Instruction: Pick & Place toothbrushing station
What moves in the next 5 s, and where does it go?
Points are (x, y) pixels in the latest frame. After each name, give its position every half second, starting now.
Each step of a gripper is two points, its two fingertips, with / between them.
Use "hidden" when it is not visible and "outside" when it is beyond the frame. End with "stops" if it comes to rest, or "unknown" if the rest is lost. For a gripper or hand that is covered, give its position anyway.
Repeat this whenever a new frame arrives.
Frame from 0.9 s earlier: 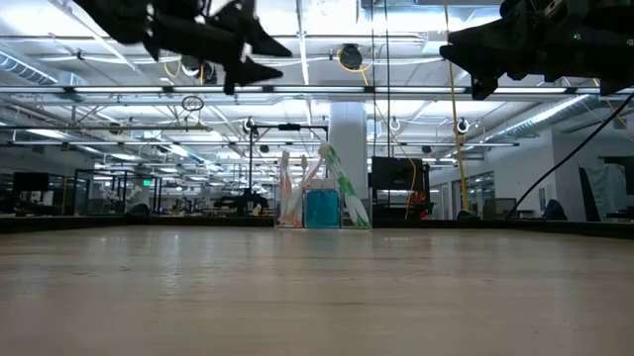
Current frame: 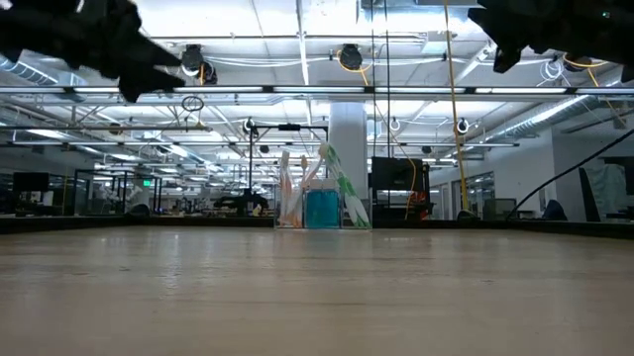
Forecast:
robot's left gripper: (187, 81)/(182, 61) (169, 102)/(164, 84) (168, 112)/(162, 95) (167, 108)/(161, 91) (165, 104)/(159, 88) (166, 100)/(159, 84) (166, 92)/(159, 78) stops
robot's right gripper: outside/(468, 11) (491, 30)/(484, 42) (507, 35)/(495, 47) (506, 56)/(494, 67) (507, 66)/(495, 76) (506, 96)/(495, 104) stops

